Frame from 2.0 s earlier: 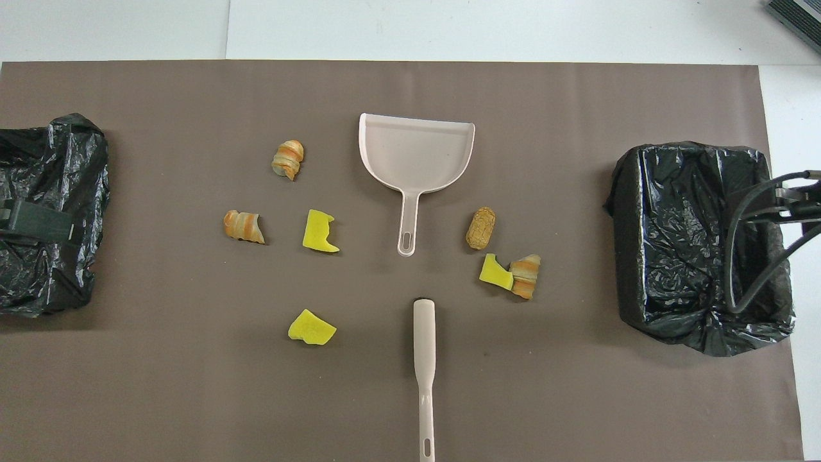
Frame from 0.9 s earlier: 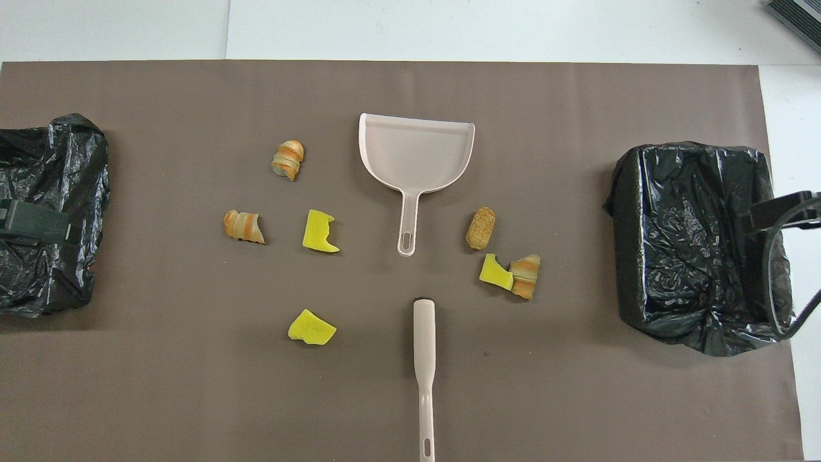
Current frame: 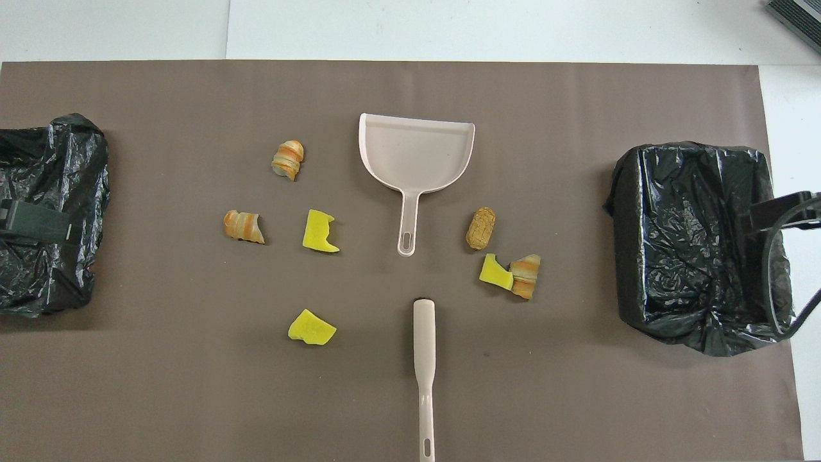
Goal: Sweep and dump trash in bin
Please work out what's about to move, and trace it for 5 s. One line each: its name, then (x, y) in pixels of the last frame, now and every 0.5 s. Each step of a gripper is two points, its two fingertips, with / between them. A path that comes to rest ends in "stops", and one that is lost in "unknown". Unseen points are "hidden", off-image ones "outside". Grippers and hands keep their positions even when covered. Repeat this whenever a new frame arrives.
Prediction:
robot's left gripper: (71, 236)/outside (72, 236)/outside (75, 236)/outside (79, 236)/(3, 230) (110, 229)/(35, 219) (257, 248)/(193, 237) (366, 309)/(309, 298) (427, 379)/(377, 366) (436, 399)/(393, 385) (438, 407)/(404, 395) (429, 398)/(416, 394)
robot's right gripper: (820, 220)/(747, 224) (820, 220)/(747, 224) (819, 220)/(747, 224) (819, 220)/(747, 224) (807, 213)/(735, 215) (669, 181)/(607, 175) (590, 160)/(539, 147) (510, 188)/(462, 172) (448, 216)/(401, 201) (442, 219)/(396, 204) (439, 231)/(394, 218)

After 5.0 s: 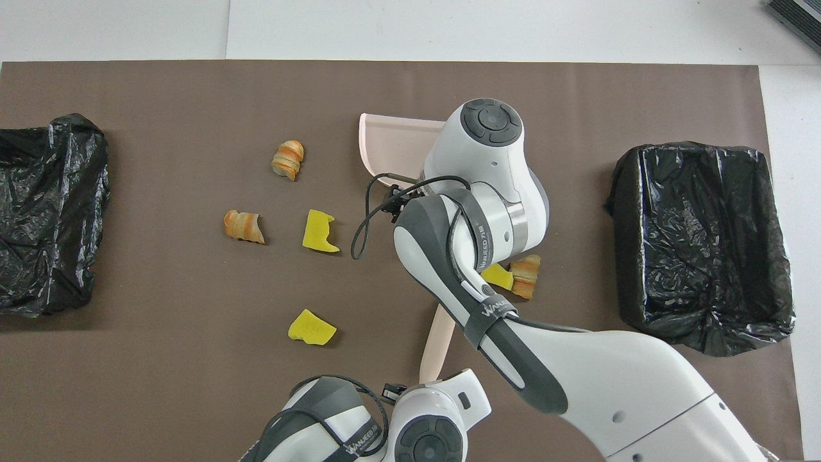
beige dustpan: (414, 167) (414, 167) (421, 173) (456, 161) (440, 225) (439, 271) (438, 291) (429, 320) (433, 330) stops
beige hand brush: (428, 376) (422, 375) (293, 303) (238, 190) (210, 142) (217, 143) (228, 178) (238, 249) (192, 239) (181, 260) (267, 294)
striped croissant piece: (289, 159) (289, 159) (289, 159) (289, 159) (289, 159) (289, 159) (293, 188) (305, 263) (305, 263) (306, 263) (336, 271)
striped croissant piece: (244, 227) (244, 227) (244, 227) (244, 227) (244, 227) (244, 227) (244, 227) hidden (244, 244) (249, 246) (308, 273)
notched yellow sponge piece: (319, 232) (319, 232) (319, 232) (319, 232) (319, 232) (319, 232) (324, 246) (336, 281) (336, 281) (336, 281) (363, 292)
robot's left gripper: (429, 398)/(416, 393) (394, 395)/(380, 391) (297, 323)/(283, 321) (228, 207)/(214, 200) (202, 149)/(193, 138) (210, 158)/(204, 146) (231, 219)/(228, 207) (220, 263)/(215, 250) (161, 257)/(149, 248) (174, 281)/(161, 276) (265, 305)/(252, 299)
robot's right gripper: (438, 231)/(394, 218) (431, 230)/(399, 220) (429, 227)/(413, 225) (499, 214)/(483, 220) (507, 266)/(495, 280) (519, 304)/(512, 320) (512, 326)/(506, 342) (505, 334)/(501, 352) (506, 340)/(504, 358) stops

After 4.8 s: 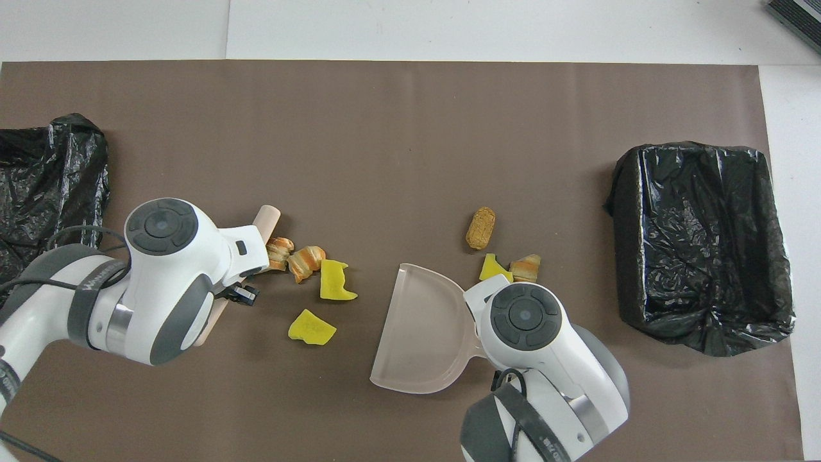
beige dustpan: (434, 331) (434, 331) (434, 331) (436, 333) (439, 336) (439, 335) (441, 331) (441, 330) (441, 330) (454, 316) (480, 293)
beige hand brush: (236, 276) (314, 322) (351, 360) (311, 383) (274, 387) (289, 374) (349, 387) (389, 399) (376, 388) (360, 388) (363, 399)
striped croissant piece: (307, 263) (382, 282) (429, 296) (432, 300) (432, 302) (432, 302) (435, 298) (436, 296) (436, 296) (450, 282) (479, 258)
striped croissant piece: (277, 255) (354, 299) (403, 331) (409, 342) (411, 345) (412, 344) (414, 340) (433, 349) (445, 355) (458, 342) (485, 322)
notched yellow sponge piece: (336, 281) (404, 309) (447, 327) (450, 329) (452, 330) (452, 330) (453, 326) (456, 320) (457, 317) (471, 304) (501, 283)
yellow and green sponge piece: (312, 329) (312, 329) (312, 329) (301, 327) (289, 321) (302, 315) (368, 329) (421, 340) (429, 344) (437, 330) (464, 308)
robot's left gripper: (231, 293)/(218, 288) (316, 333)/(305, 326) (361, 385)/(349, 377) (323, 413)/(308, 412) (273, 411)/(258, 415) (327, 391)/(313, 392) (394, 424)/(380, 421) (401, 428)/(386, 425) (369, 404)/(354, 401) (361, 421)/(346, 419) (378, 438)/(362, 437)
robot's right gripper: (508, 346)/(504, 363) (508, 346)/(504, 363) (508, 346)/(504, 363) (510, 344)/(507, 361) (512, 341)/(510, 358) (513, 339)/(510, 356) (514, 338)/(511, 356) (514, 339)/(511, 356) (514, 339)/(511, 356) (526, 327)/(522, 344) (603, 298)/(598, 317)

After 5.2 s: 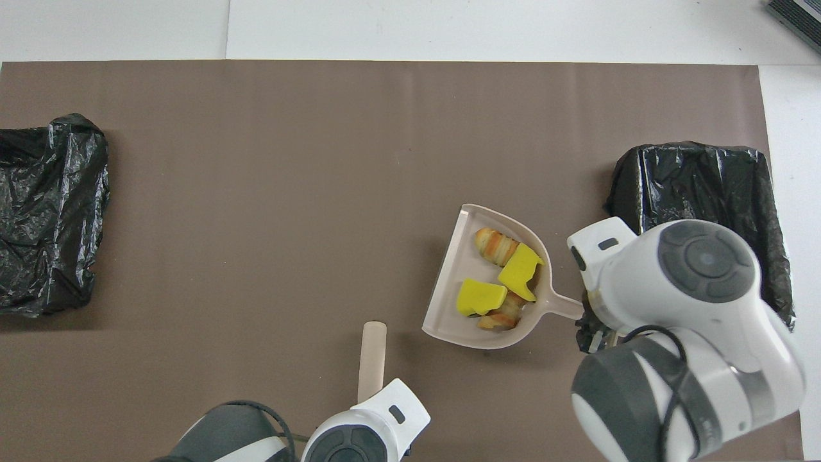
beige dustpan: (496, 281) (659, 248) (780, 238) (807, 248) (813, 254) (818, 263) (801, 242) (708, 181) (576, 167) (469, 165) (425, 168)
beige hand brush: (368, 404) (396, 432) (415, 444) (417, 442) (419, 440) hidden (419, 440) stops
striped croissant piece: (496, 246) (659, 210) (776, 202) (781, 216) (708, 239) (695, 239) (694, 239) (694, 239) hidden (694, 239) (694, 239)
striped croissant piece: (503, 312) (657, 281) (778, 273) (795, 283) (742, 293) (740, 290) (740, 290) (740, 290) hidden (740, 290) (740, 290)
notched yellow sponge piece: (520, 272) (687, 239) (805, 228) (814, 238) (750, 254) (737, 245) (736, 244) (736, 244) hidden (736, 244) (736, 244)
yellow and green sponge piece: (480, 296) (638, 264) (759, 257) (772, 269) (711, 272) (694, 269) (693, 268) (693, 268) hidden (693, 268) (693, 268)
robot's left gripper: (393, 446)/(377, 445) (415, 461)/(401, 461) outside outside (447, 444)/(399, 445) (410, 359)/(356, 351) (316, 259)/(249, 249) (178, 233)/(99, 227) (125, 239)/(46, 233) (103, 244)/(25, 236) (97, 245)/(18, 235)
robot's right gripper: (678, 278)/(671, 297) (806, 268)/(798, 287) outside outside outside outside outside (795, 242)/(775, 257) (597, 245)/(576, 248) (459, 228)/(441, 225) (378, 243)/(361, 240)

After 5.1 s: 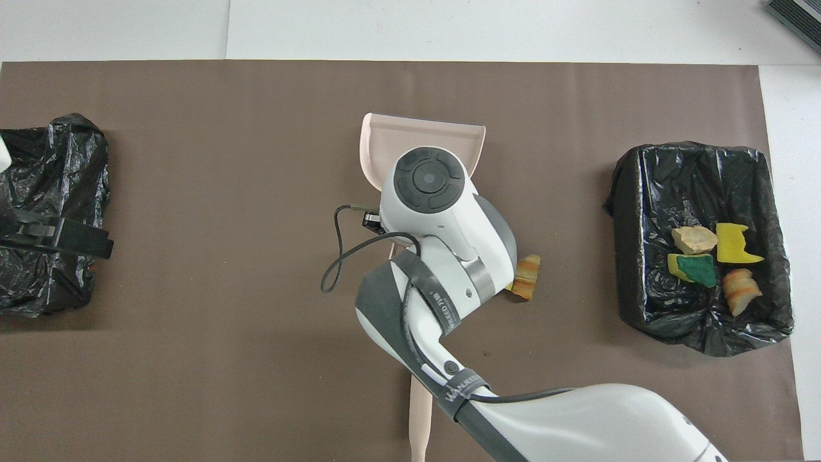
beige dustpan: (419, 169) (377, 187) (376, 189) (376, 189) (376, 189) (376, 189) (376, 189) (376, 189) (378, 188) (384, 187) (384, 204)
beige hand brush: (419, 440) (419, 440) (419, 440) (419, 440) (419, 440) (419, 440) (419, 440) (419, 443) (435, 433) (489, 398) (561, 329)
robot's left gripper: (94, 244)/(15, 233) (89, 242)/(10, 230) (89, 242)/(9, 230) (91, 234)/(11, 222) (148, 200)/(75, 183) (270, 174)/(210, 155) (364, 190)/(315, 175) (380, 214)/(333, 206) (392, 232)/(347, 222) (379, 232)/(363, 228) (346, 243)/(335, 230)
robot's right gripper: (375, 245)/(359, 241) (375, 249)/(359, 247) (400, 265)/(356, 263) (446, 349)/(388, 344) (451, 454)/(396, 448) outside outside outside outside (520, 425)/(505, 424) (584, 359)/(570, 362)

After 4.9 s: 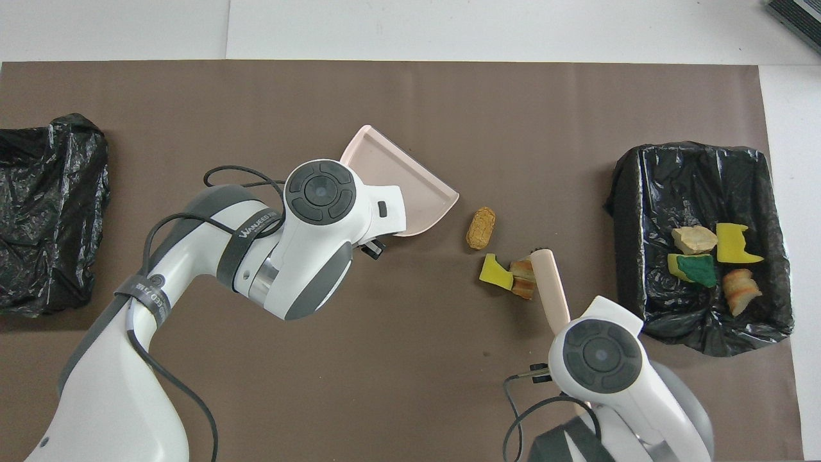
beige dustpan: (389, 194) (370, 235) (373, 266) (382, 286) (384, 285) (381, 279) (371, 255) (368, 254) (360, 251) (350, 250) (279, 228)
beige hand brush: (562, 331) (558, 322) (542, 325) (507, 332) (431, 359) (454, 335) (536, 249) (469, 295) (441, 316) (441, 331) (441, 368)
small yellow sponge piece: (495, 272) (495, 272) (488, 269) (473, 266) (404, 273) (393, 263) (372, 238) (368, 237) (356, 231) (345, 227) (275, 201)
striped croissant piece: (525, 276) (525, 276) (514, 278) (488, 282) (439, 285) (416, 266) (396, 244) (393, 242) (377, 241) (365, 240) (295, 217)
small toy corn cob: (480, 228) (480, 228) (480, 228) (480, 228) (480, 228) (480, 228) (471, 233) (426, 259) (394, 275) (370, 282) (294, 263)
robot's left gripper: (358, 239)/(345, 229) (317, 260)/(312, 244) (329, 304)/(326, 287) (333, 302)/(330, 285) (331, 300)/(329, 283) (319, 286)/(315, 269) (310, 279)/(306, 262) (309, 279)/(304, 262) (306, 278)/(302, 262) (285, 269)/(283, 252) (219, 235)/(217, 218)
robot's right gripper: (577, 368)/(563, 370) (574, 353)/(561, 356) (548, 360)/(535, 362) (473, 383)/(460, 384) (443, 397)/(429, 399) (541, 331)/(527, 335) (560, 276)/(548, 282) (470, 333)/(458, 337) (431, 364)/(418, 367) (463, 380)/(448, 381) (439, 435)/(425, 436)

